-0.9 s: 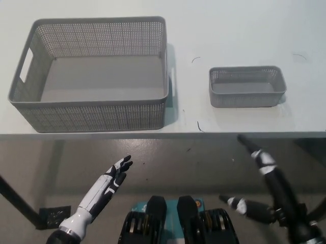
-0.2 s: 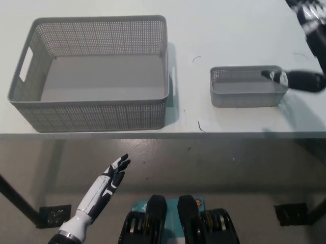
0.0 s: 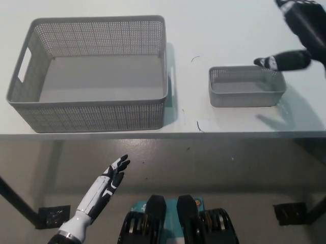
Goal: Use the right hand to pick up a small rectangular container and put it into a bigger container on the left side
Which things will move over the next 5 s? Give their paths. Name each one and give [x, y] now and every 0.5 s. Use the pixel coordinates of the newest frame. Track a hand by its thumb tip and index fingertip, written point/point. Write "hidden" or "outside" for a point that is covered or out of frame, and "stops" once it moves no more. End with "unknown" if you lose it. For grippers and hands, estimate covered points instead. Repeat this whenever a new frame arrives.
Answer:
small gray rectangular basket: [248, 86] [248, 86] [248, 86] [248, 86] [248, 86] [248, 86] [249, 87] [242, 84] [234, 69] hidden hidden
left robot hand: [123, 173]/[127, 155] [117, 174]/[122, 151] stops
right robot hand: [254, 62]/[266, 0] [252, 70]/[242, 13] [243, 70]/[233, 18] [239, 83]/[227, 39] [238, 94]/[226, 55] [239, 100]/[226, 63] [243, 106]/[233, 67] [234, 100]/[235, 65] [223, 82]/[232, 47] outside outside

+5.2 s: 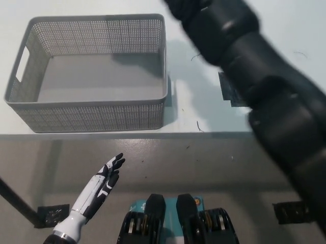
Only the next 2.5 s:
small gray rectangular basket: hidden [73, 15] [90, 66] [95, 79] stops
left robot hand: [118, 175]/[123, 154] [120, 175]/[125, 153] [121, 174]/[127, 152] [122, 175]/[127, 154] [123, 176]/[127, 156] [124, 175]/[129, 157]
right robot hand: outside [65, 27]/[79, 0] [66, 22]/[77, 0] outside [190, 34]/[222, 0] [200, 183]/[223, 131]

